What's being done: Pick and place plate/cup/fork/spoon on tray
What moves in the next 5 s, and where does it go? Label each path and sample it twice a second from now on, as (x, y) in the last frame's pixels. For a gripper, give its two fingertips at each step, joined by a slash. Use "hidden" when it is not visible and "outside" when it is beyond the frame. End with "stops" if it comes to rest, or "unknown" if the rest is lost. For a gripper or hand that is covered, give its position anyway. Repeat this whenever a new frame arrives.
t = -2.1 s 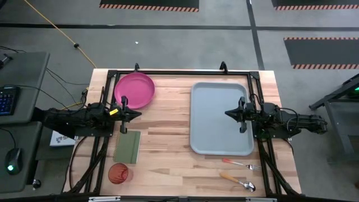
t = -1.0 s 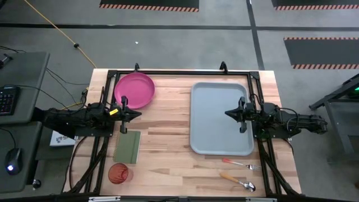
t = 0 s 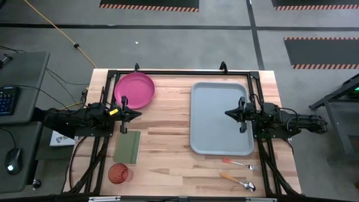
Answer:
robot's left gripper: (142, 114)/(142, 114) (142, 114)/(142, 114) (142, 114)/(142, 114) (142, 114)/(142, 114) (139, 110)/(139, 110) (144, 99)/(146, 104) (156, 92)/(159, 99) (158, 96)/(162, 102) (153, 99)/(158, 104) (146, 96)/(151, 102) (144, 99)/(148, 104)

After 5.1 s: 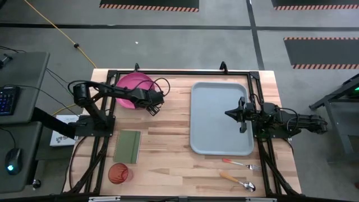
pink plate: (135, 90) (136, 89) (182, 83) (204, 98) (211, 100) stops
robot's left gripper: (144, 99)/(148, 103) (149, 101)/(150, 101) (183, 103)/(183, 103) (198, 116)/(198, 116) (204, 118)/(204, 118) (203, 116)/(203, 117) (204, 116)/(204, 117) (207, 111)/(204, 117) (204, 107)/(202, 114) (201, 107)/(200, 114) (190, 95)/(190, 99)

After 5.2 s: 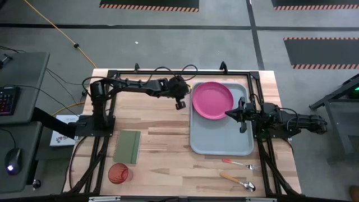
robot's left gripper: (185, 94)/(185, 95) (186, 97)/(186, 97) (186, 97)/(186, 97) (188, 102)/(188, 102) (189, 101)/(189, 101) (191, 100)/(191, 100) (191, 99)/(191, 99) (193, 100)/(193, 100) (194, 95)/(194, 95) (193, 98)/(193, 98) (195, 99)/(195, 99)

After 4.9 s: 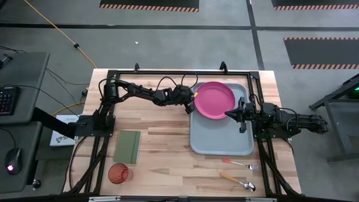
robot's left gripper: (193, 99)/(193, 99) (196, 98)/(196, 98) (189, 89)/(189, 89) (172, 102)/(172, 102) (173, 108)/(173, 108) (173, 113)/(173, 113) (173, 110)/(173, 110) stops
robot's right gripper: (225, 113)/(225, 113) (225, 113)/(225, 113) (225, 113)/(225, 113) (225, 113)/(225, 113) (225, 112)/(225, 112) (229, 105)/(229, 104) (224, 144)/(225, 141) (241, 171)/(245, 168) (243, 169)/(246, 165) (244, 168)/(246, 163) (244, 165)/(245, 162)

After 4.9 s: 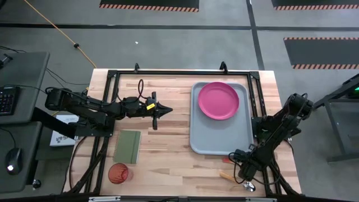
fork with red handle: (241, 164) (243, 162) (231, 161) (227, 156) (225, 148) (224, 139) (223, 129) (223, 128) (222, 127) stops
robot's right gripper: (244, 166)/(245, 162) (244, 164)/(244, 164) (234, 163)/(234, 163) (227, 157)/(227, 157) (226, 151)/(226, 151) (226, 134)/(226, 134) (226, 127)/(226, 127) (225, 129)/(225, 129) stops

